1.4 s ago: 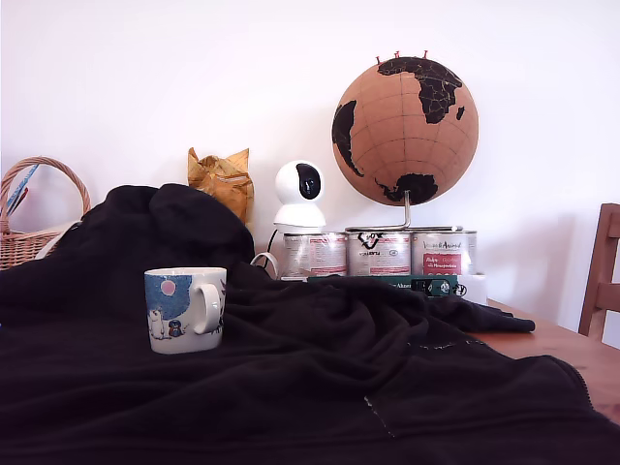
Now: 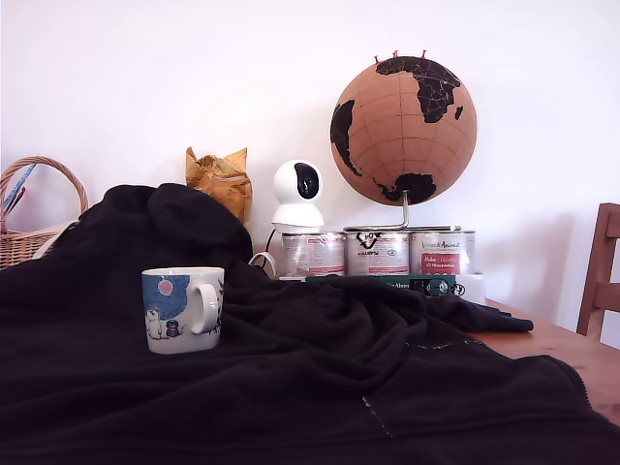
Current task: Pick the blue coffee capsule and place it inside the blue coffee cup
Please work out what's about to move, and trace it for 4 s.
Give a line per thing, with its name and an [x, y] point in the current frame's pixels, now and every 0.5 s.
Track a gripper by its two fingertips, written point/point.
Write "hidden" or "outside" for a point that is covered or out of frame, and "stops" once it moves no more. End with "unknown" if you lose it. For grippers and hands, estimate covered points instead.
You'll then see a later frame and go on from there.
blue coffee capsule: hidden hidden hidden hidden hidden [80, 204] [159, 205] hidden hidden
gripper: outside outside outside/[7, 340] outside/[4, 358] outside/[11, 316] [96, 194]/[115, 190] [171, 227]/[188, 224] [178, 265]/[203, 260] [165, 221]/[214, 209]

